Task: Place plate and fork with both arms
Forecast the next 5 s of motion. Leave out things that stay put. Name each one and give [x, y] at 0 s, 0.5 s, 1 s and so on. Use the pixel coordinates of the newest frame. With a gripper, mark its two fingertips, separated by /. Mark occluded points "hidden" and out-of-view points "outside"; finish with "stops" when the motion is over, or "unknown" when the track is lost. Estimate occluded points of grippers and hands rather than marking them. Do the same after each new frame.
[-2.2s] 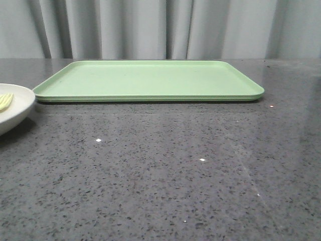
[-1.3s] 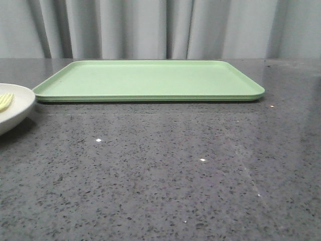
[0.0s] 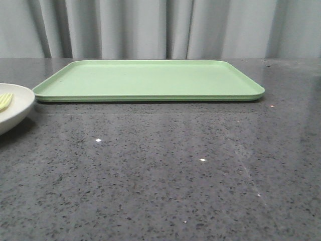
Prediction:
pale pink plate: [13, 107] [13, 107] [13, 107] [13, 107] [13, 107] [12, 106] [12, 106] [17, 108] [39, 95] [76, 60] [106, 43]
yellow fork: [5, 101] [5, 101] [5, 101] [5, 101] [5, 101] [4, 101] [4, 101] [10, 102] [37, 89] [88, 59] [125, 45]
light blue spoon: hidden hidden hidden hidden hidden hidden hidden hidden [23, 77] [70, 53] [106, 42]
robot's left gripper: outside outside outside outside outside outside outside outside outside outside [75, 27]/[77, 27]

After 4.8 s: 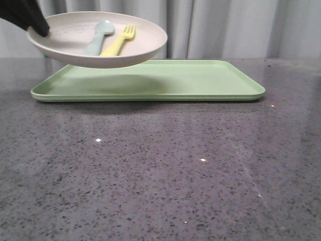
pale pink plate: [98, 39] [117, 49] [137, 59] [149, 66] [149, 71] [148, 75] stops
yellow fork: [118, 42] [135, 51] [152, 60] [163, 67] [163, 70] [163, 74] stops
light blue spoon: [99, 38] [117, 48] [135, 58] [146, 65] [145, 69] [145, 73] stops
robot's left gripper: [44, 32]/[46, 32] [97, 41]/[98, 40] [101, 55]/[102, 54] [100, 63]/[101, 62] [99, 63]/[100, 63] [92, 66]/[107, 59] [70, 36]/[89, 30] [15, 39]/[38, 33] outside outside outside
robot's right gripper: outside outside outside outside outside outside outside outside outside [174, 17]/[198, 20] [161, 50]/[184, 53]

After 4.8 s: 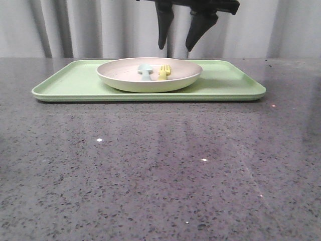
yellow fork: [163, 74] [163, 74] [163, 74] [167, 74] [171, 61] [192, 38] [220, 18] [220, 32] [217, 52] [217, 65] [219, 77]
robot's right gripper: [165, 43]/[188, 46] [157, 67]/[179, 71] [155, 75]/[176, 79] [161, 78]/[170, 79] [163, 78]/[167, 78] [187, 42]/[191, 43] [221, 18]/[225, 18] [219, 37]/[223, 37] [216, 56]/[221, 56] [215, 68]/[219, 68] [212, 69]/[222, 69]

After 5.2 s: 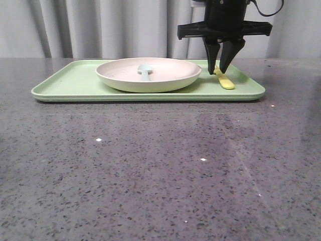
robot's right gripper: [212, 69]/[222, 69] [215, 42]/[226, 42] outside outside outside stops

